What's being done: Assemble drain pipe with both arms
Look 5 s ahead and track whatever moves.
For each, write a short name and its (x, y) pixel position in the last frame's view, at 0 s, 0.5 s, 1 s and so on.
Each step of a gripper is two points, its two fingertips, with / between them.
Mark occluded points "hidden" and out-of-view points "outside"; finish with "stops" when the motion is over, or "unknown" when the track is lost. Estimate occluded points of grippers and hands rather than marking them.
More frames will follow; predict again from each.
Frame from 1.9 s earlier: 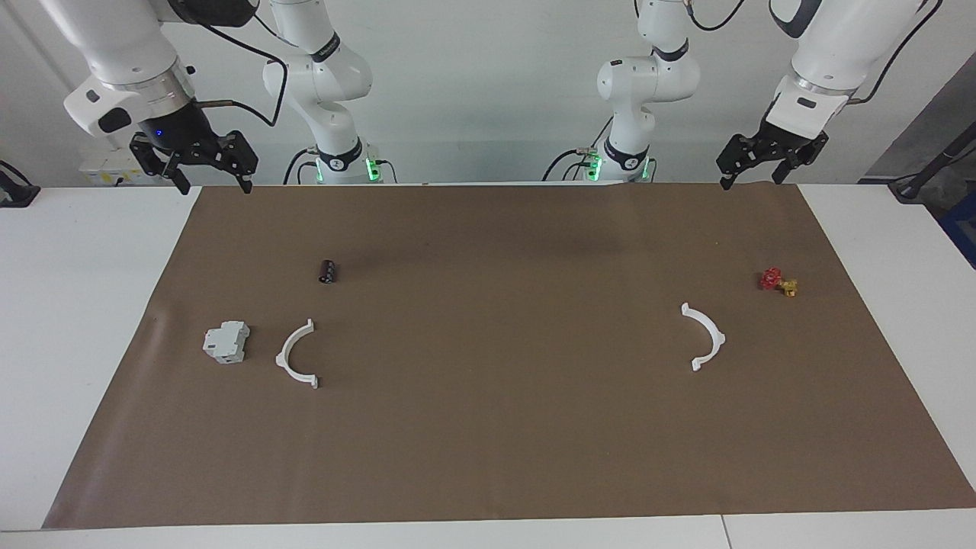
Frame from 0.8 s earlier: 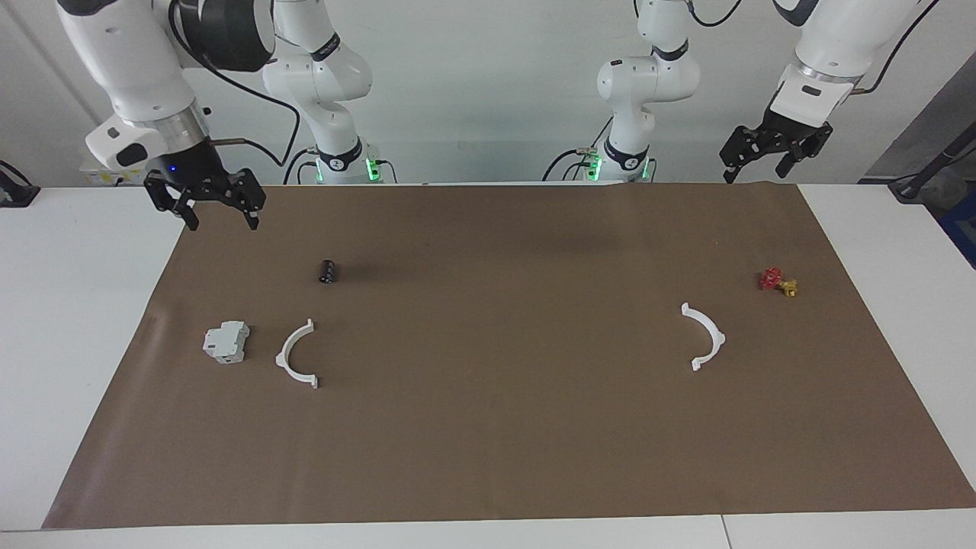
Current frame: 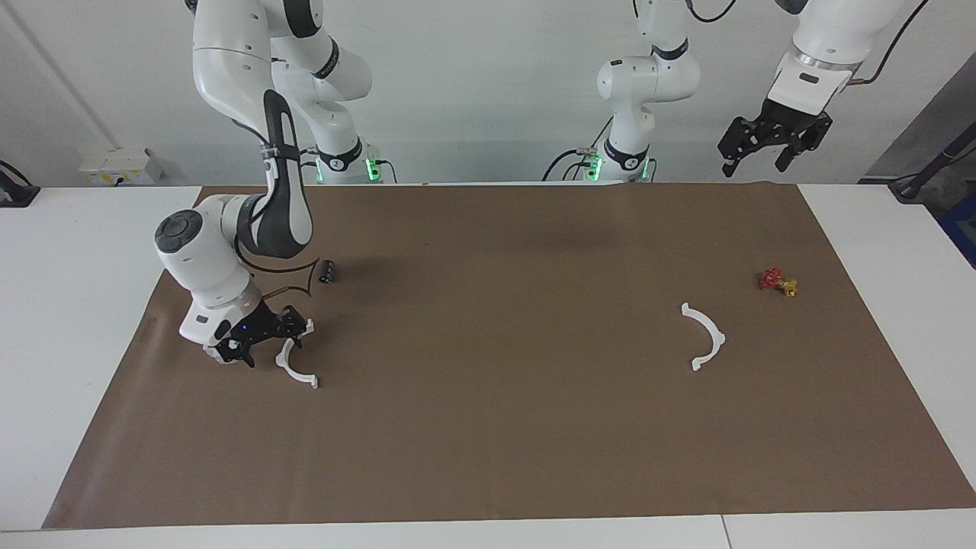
white half-ring pipe clamp: (296, 354) (296, 353) (296, 352) (307, 345) (380, 329) (450, 308) (484, 301) (492, 305) stops
robot's right gripper: (252, 364)/(297, 346) (255, 366)/(296, 348) (270, 364)/(286, 357) (281, 358)/(291, 355) (363, 330)/(373, 330) (439, 302)/(449, 303) (466, 300)/(475, 300) (477, 306)/(486, 307) (476, 308)/(485, 309) (475, 308)/(483, 309) (465, 306)/(498, 308)

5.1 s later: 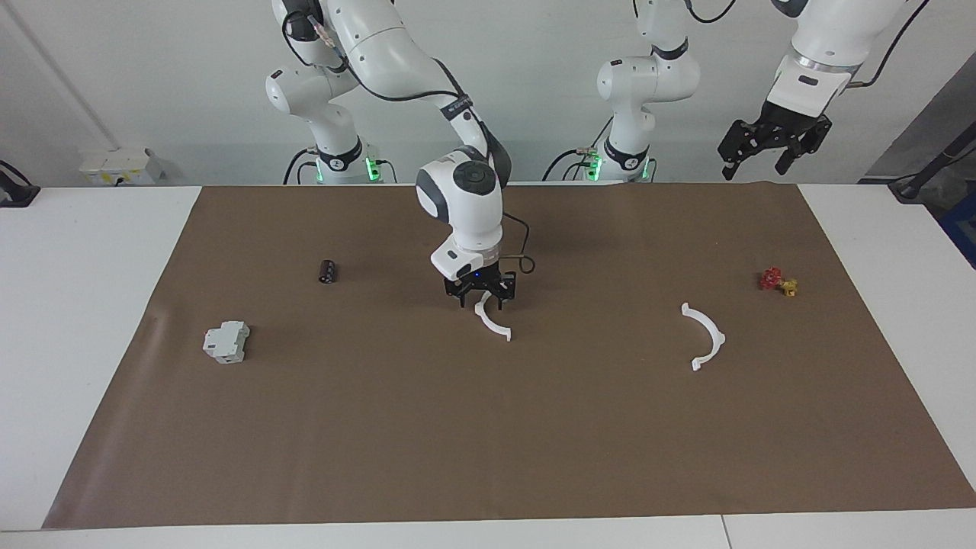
robot's left gripper: (734, 177)/(783, 171) (725, 226)/(771, 220) (707, 282)/(749, 275) (711, 302)/(750, 294) (693, 332)/(727, 322) (693, 336)/(726, 325) (693, 336)/(727, 325) (696, 336)/(730, 325) (696, 336)/(729, 325) (703, 337)/(717, 332) (702, 337)/(704, 337)
robot's right gripper: (463, 304)/(500, 306) (382, 276)/(429, 278) (250, 243)/(302, 243) (182, 213)/(238, 214) (176, 200)/(234, 201) (186, 202)/(244, 202) stops

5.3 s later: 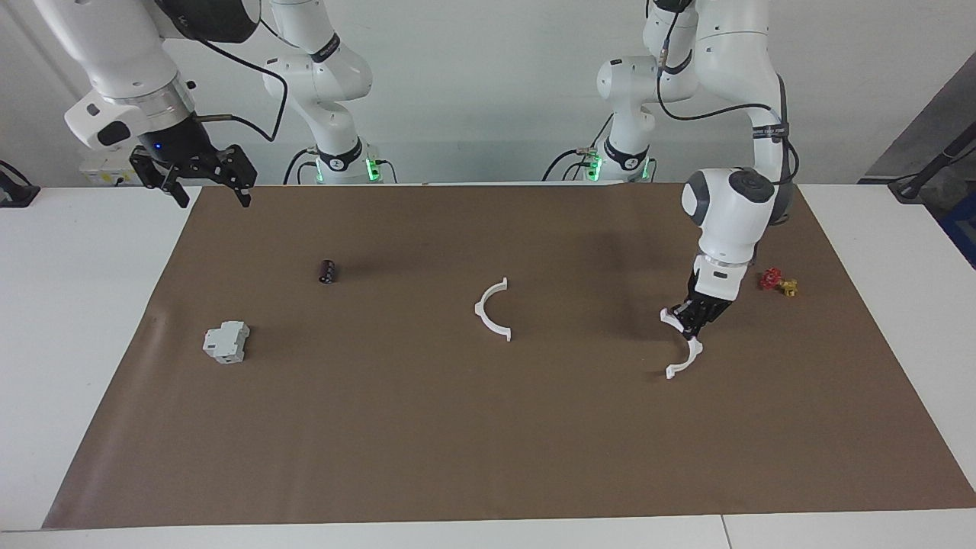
white half-ring pipe clamp: (683, 343) (588, 327) (553, 305) (541, 304) (538, 309) (534, 310) stops
robot's left gripper: (681, 337)/(684, 336) (596, 320)/(598, 318) (558, 297)/(560, 295) (545, 293)/(547, 292) (543, 302)/(546, 301) stops

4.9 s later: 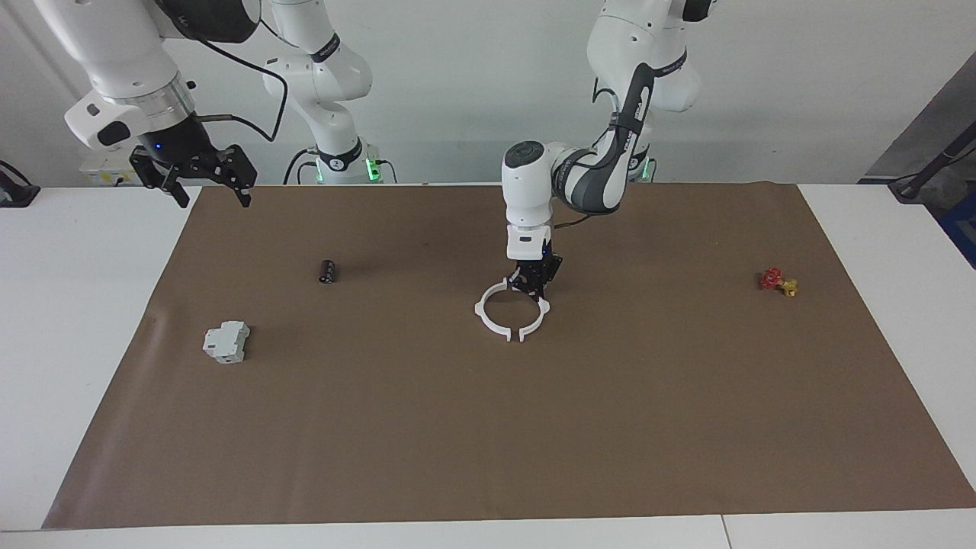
robot's left gripper: (536, 301)/(539, 300) (534, 304)/(537, 302) (531, 302)/(533, 301) (531, 302)/(533, 300) (528, 300)/(530, 299) (518, 304)/(539, 293) (513, 304)/(545, 287) (573, 283)/(608, 262) (698, 226)/(741, 211) (738, 222)/(781, 210) (750, 218)/(794, 206)

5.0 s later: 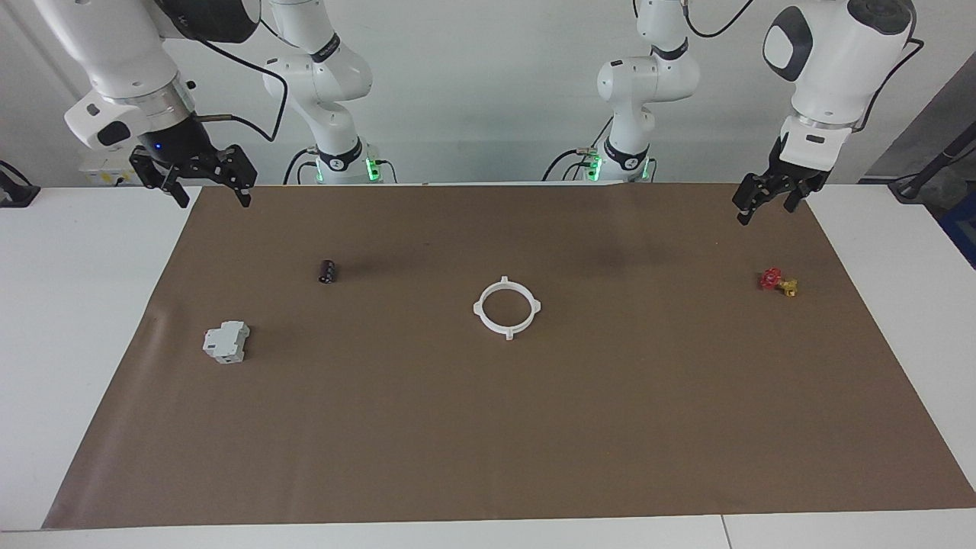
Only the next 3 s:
robot's left gripper: (750, 218)/(794, 206) (757, 200)/(803, 187) (745, 205)/(792, 194) (747, 194)/(798, 186) stops

